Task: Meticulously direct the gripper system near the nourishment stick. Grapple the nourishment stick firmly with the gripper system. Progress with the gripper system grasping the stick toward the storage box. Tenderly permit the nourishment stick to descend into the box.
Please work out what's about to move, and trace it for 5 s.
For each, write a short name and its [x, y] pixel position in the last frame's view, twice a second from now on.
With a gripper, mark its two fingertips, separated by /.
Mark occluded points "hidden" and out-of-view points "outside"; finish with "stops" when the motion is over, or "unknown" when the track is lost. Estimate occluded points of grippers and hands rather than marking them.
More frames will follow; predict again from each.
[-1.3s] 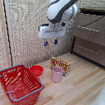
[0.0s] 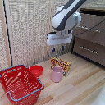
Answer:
yellow snack box: [60, 66] [60, 66] [60, 66] [60, 66] [60, 66] [60, 63] [59, 57] [59, 51] [57, 43] [51, 39] [43, 42]
gripper: [63, 50]/[55, 51] [63, 54]/[55, 56] [63, 58]/[56, 60] [63, 62]/[55, 64] [63, 63]/[56, 65] [62, 63]/[57, 64] [60, 61]/[58, 61] [59, 50]/[57, 50] [56, 38]/[54, 39] [50, 34]/[48, 35] [42, 37]/[39, 38]

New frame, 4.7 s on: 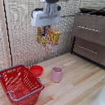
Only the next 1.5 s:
yellow snack box: [48, 39] [40, 44] [29, 53] [21, 65]
gripper: [46, 35]/[44, 35] [39, 39]/[36, 40] [29, 47]/[26, 47] [20, 59]/[17, 60]

